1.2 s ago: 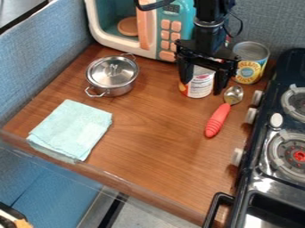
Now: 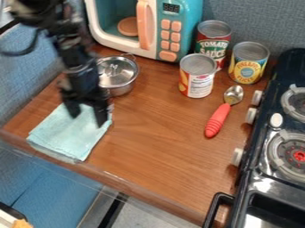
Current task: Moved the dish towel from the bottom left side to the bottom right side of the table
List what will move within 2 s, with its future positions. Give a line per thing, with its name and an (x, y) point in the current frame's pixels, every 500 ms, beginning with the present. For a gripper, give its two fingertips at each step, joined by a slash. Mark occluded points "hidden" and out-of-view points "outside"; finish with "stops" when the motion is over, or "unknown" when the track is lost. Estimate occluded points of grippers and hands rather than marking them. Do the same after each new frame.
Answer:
light blue dish towel: (71, 130) (71, 130) (87, 137) (118, 150) (148, 160)
black robot gripper: (75, 118)/(101, 127) (66, 126)/(92, 137) (82, 131)/(108, 144) (114, 142)/(143, 155) (144, 152)/(175, 163)

